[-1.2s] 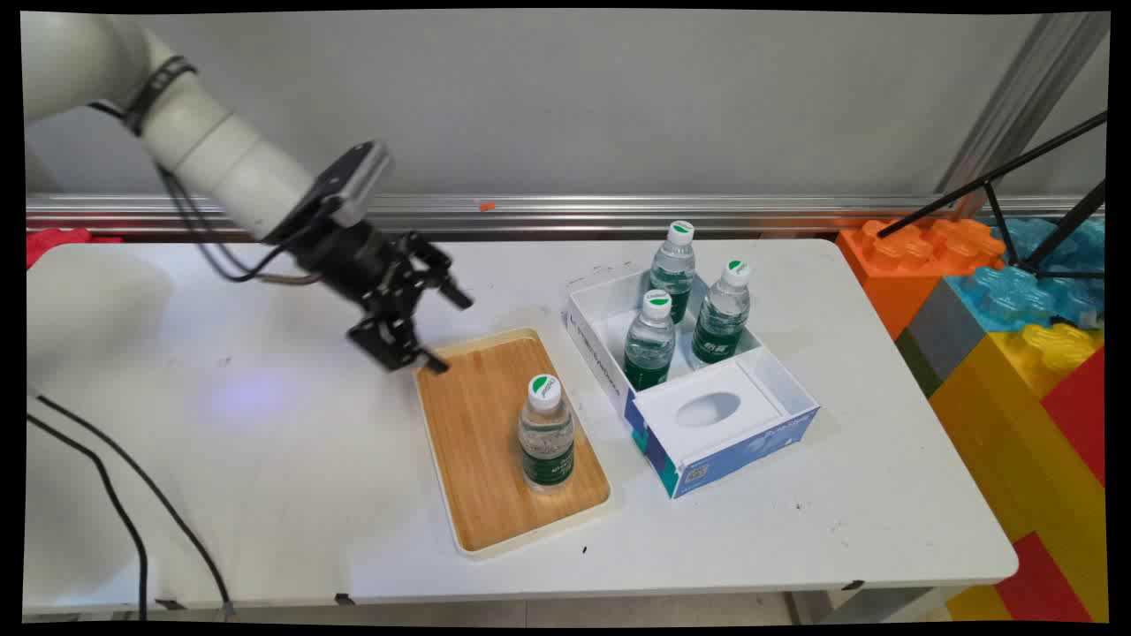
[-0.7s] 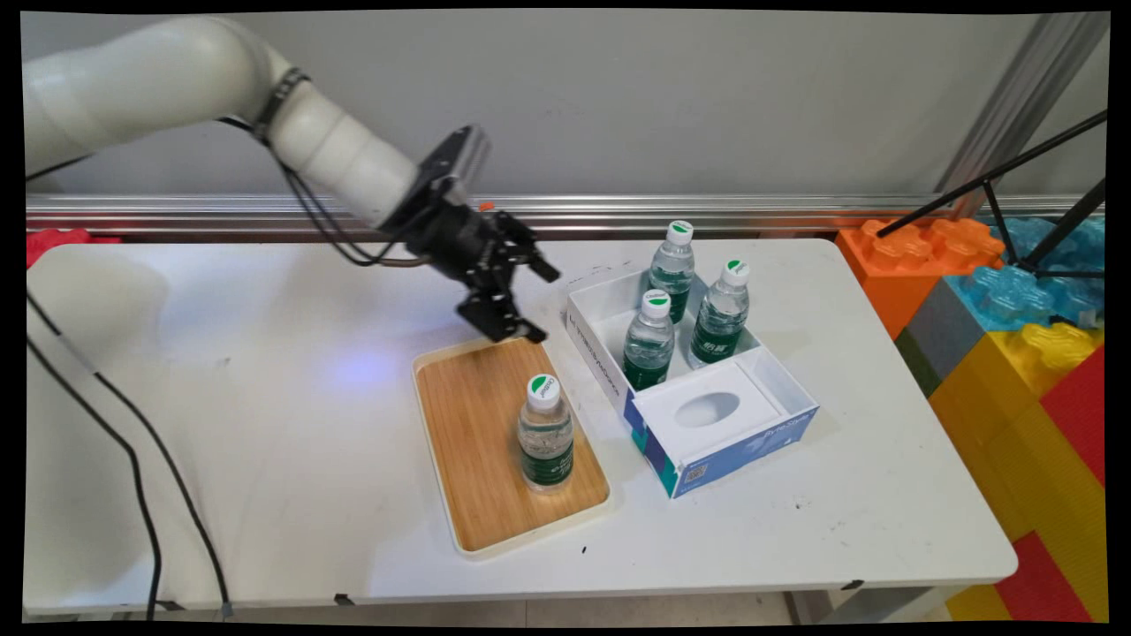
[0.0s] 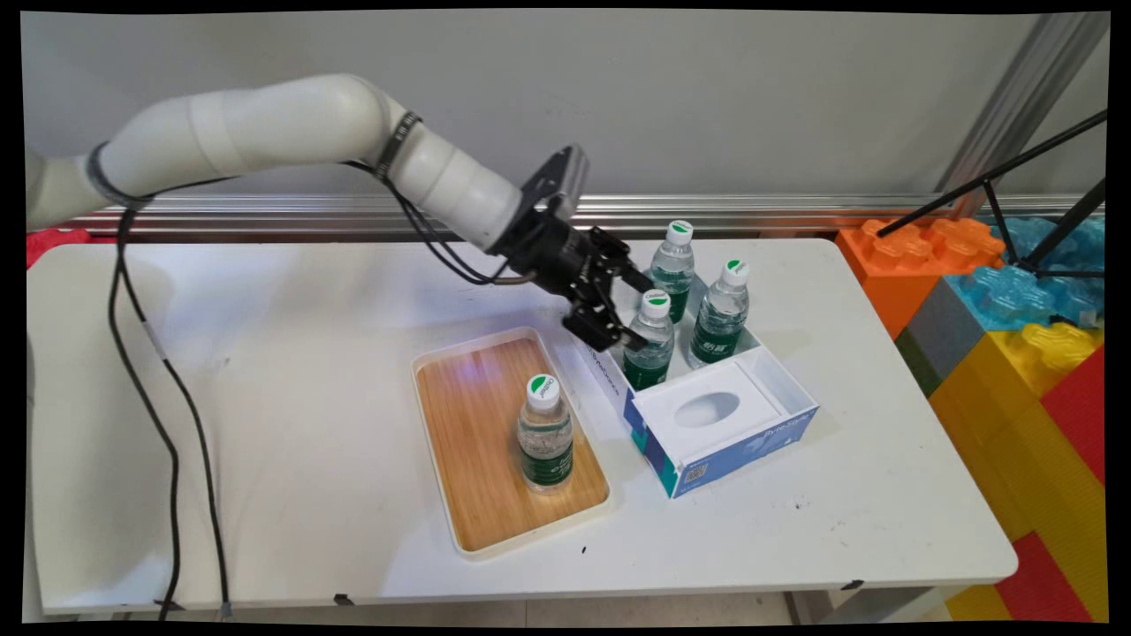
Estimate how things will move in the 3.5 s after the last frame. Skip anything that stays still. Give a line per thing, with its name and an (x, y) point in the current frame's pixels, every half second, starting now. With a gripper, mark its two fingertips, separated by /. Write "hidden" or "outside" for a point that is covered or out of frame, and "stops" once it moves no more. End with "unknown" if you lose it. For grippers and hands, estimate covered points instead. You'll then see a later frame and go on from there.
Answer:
clear water bottle with green label: (649, 346) (649, 346) (649, 338) (649, 324) (639, 278) (567, 262) (499, 284) (499, 319)
black robot gripper: (643, 345)/(650, 286) (665, 359)/(668, 299) (670, 354)/(666, 307) (673, 334)/(669, 290) (666, 283)/(661, 243) (595, 268)/(589, 229) (524, 292)/(518, 252) (520, 328)/(516, 287)

